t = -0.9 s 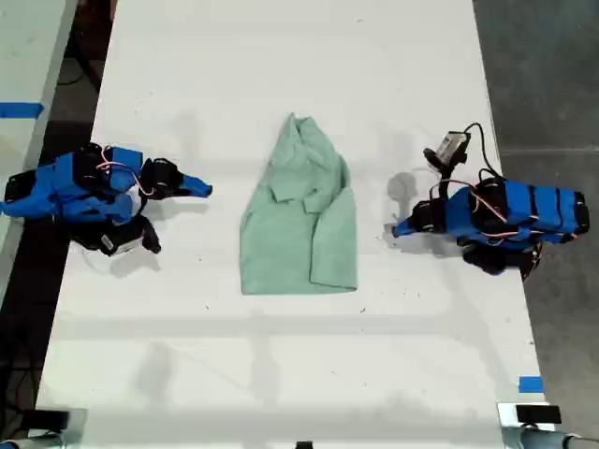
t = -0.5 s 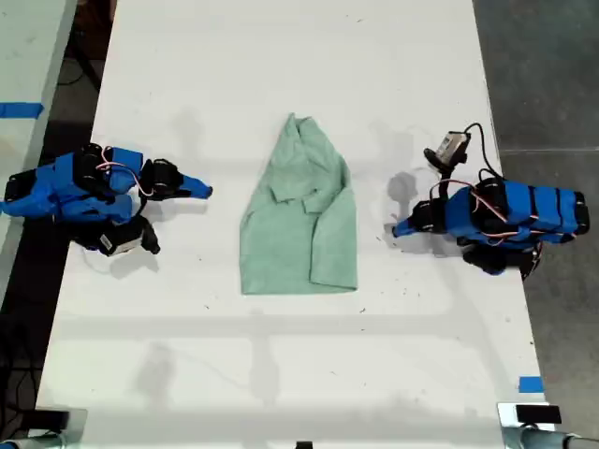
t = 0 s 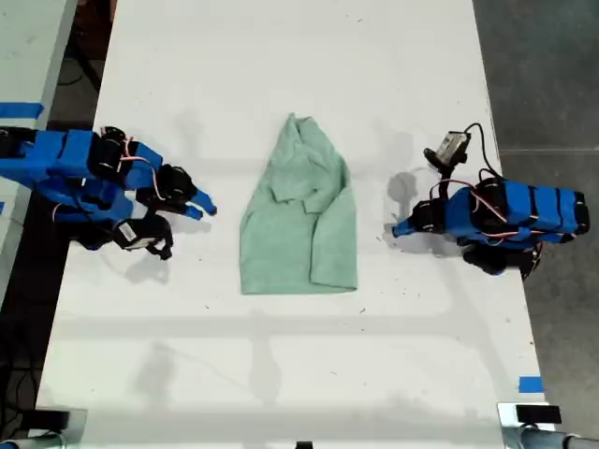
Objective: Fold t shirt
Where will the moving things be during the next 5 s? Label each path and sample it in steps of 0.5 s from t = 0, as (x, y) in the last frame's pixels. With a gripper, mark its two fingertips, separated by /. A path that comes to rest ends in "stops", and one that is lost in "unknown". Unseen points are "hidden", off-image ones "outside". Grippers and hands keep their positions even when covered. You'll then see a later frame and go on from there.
robot's left gripper: (208, 214)/(213, 212) (242, 251)/(255, 250) (246, 250)/(247, 250) (282, 244)/(282, 244) (312, 253)/(323, 256) (262, 184)/(262, 183) (213, 200)/(213, 200) stops

